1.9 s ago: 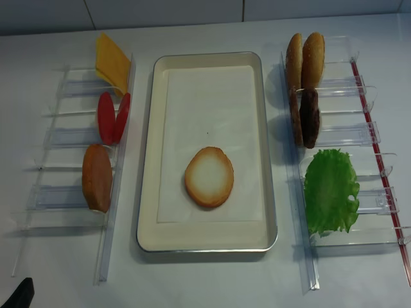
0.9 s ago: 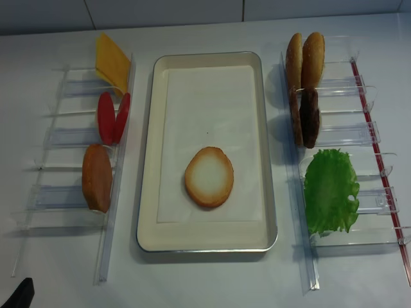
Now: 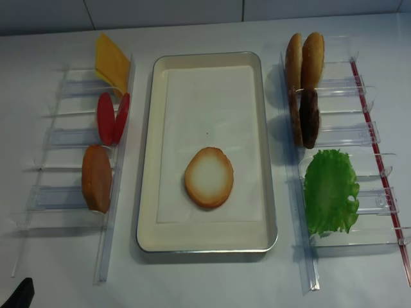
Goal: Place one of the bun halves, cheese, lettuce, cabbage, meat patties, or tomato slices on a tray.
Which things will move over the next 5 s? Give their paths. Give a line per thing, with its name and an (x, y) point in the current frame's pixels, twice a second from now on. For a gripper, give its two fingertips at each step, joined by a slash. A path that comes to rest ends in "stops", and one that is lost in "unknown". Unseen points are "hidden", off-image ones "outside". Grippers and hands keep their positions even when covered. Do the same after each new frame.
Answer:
green lettuce leaf: (330, 191) (330, 191) (330, 191) (330, 191) (327, 192) (321, 192) (319, 192) (308, 183) (287, 164) (265, 145) (232, 147)
right gripper: outside (374, 219)/(410, 246) (341, 200)/(378, 226) (314, 184)/(348, 203) (302, 181)/(334, 193) (312, 180)/(326, 185) (316, 179)/(323, 183) (309, 170)/(312, 173) (287, 150)/(291, 153) (266, 129)/(270, 134) (228, 126)/(233, 133)

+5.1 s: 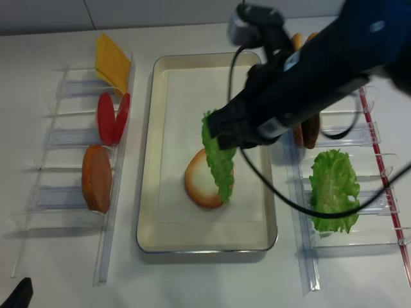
green lettuce leaf: (219, 156) (178, 171) (185, 179) (193, 179) (200, 178) (204, 179) (205, 181) (207, 180) stops
right gripper: (212, 132)/(218, 139) (164, 148)/(169, 152) (168, 158)/(174, 162) (175, 158)/(180, 162) (181, 158)/(186, 161) (185, 159)/(192, 162) (188, 164)/(202, 167) (193, 162)/(219, 168) (200, 145)/(226, 150) (235, 114)/(265, 114) (331, 163)/(362, 225)

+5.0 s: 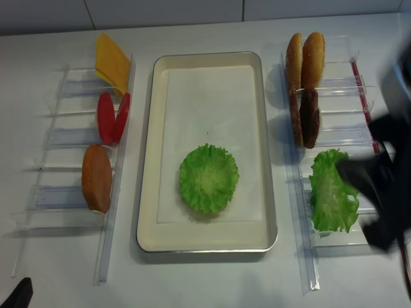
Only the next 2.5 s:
right gripper: (339, 168)/(370, 235) (374, 249)/(398, 286) (395, 291)/(410, 307) (402, 300)/(410, 307) outside outside

